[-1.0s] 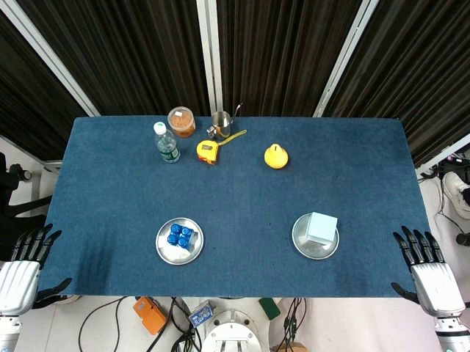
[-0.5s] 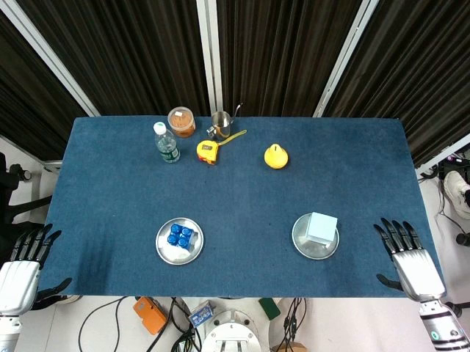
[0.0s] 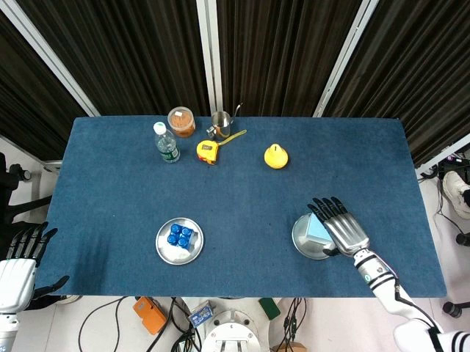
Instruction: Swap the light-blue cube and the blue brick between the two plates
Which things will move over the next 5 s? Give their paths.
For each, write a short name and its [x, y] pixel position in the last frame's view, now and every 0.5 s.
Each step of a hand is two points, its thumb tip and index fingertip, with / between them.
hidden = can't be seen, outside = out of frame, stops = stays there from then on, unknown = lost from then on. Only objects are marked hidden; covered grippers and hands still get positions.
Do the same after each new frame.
light-blue cube: [322, 228] [316, 227] [265, 208] [240, 201] stops
blue toy brick: [181, 236] [181, 236] [181, 236] [181, 236] [181, 236] [181, 236] [183, 238] [215, 244] [252, 247] stops
left robot hand: [68, 276]/[57, 229] [70, 278]/[59, 229] [73, 278]/[64, 230] [75, 279]/[68, 230] [128, 279]/[140, 235] [177, 265]/[189, 229] [182, 254]/[188, 225] [212, 258]/[222, 230] [248, 260]/[258, 233] [253, 266]/[267, 232] [245, 218]/[254, 180]
right robot hand: [324, 251]/[308, 205] [313, 240]/[307, 212] [261, 221]/[255, 195] [238, 219]/[222, 175] [312, 243]/[296, 197] [375, 281]/[371, 232] [379, 280]/[376, 231] [381, 280]/[379, 230] [383, 278]/[381, 227] [385, 276]/[386, 225] [386, 277]/[386, 225]

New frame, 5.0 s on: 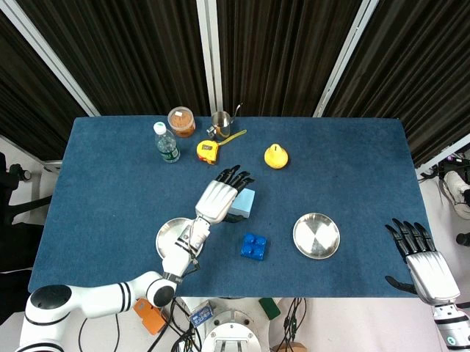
light-blue cube: [240, 201] [241, 203] [242, 208] [187, 231] [175, 236] stops
blue toy brick: [253, 246] [253, 246] [253, 246] [253, 246] [253, 246] [253, 246] [253, 246] [267, 237] [300, 227] [319, 230] [319, 230]
left robot hand: [245, 218]/[254, 180] [238, 217]/[247, 182] [239, 221]/[245, 190] [181, 245]/[189, 214] [170, 252]/[182, 213] [151, 261]/[161, 214] [124, 263]/[128, 214] [120, 262]/[123, 213] [121, 262]/[124, 213] [118, 263]/[120, 213] [111, 264]/[110, 214]
right robot hand: [386, 277]/[386, 225] [387, 276]/[388, 224] [389, 276]/[390, 224] [384, 281]/[383, 230] [376, 279]/[373, 229] [311, 277]/[295, 230] [256, 269]/[239, 233] [262, 247]/[254, 224] [294, 235]/[287, 210] [318, 243]/[308, 207] [326, 252]/[313, 206]

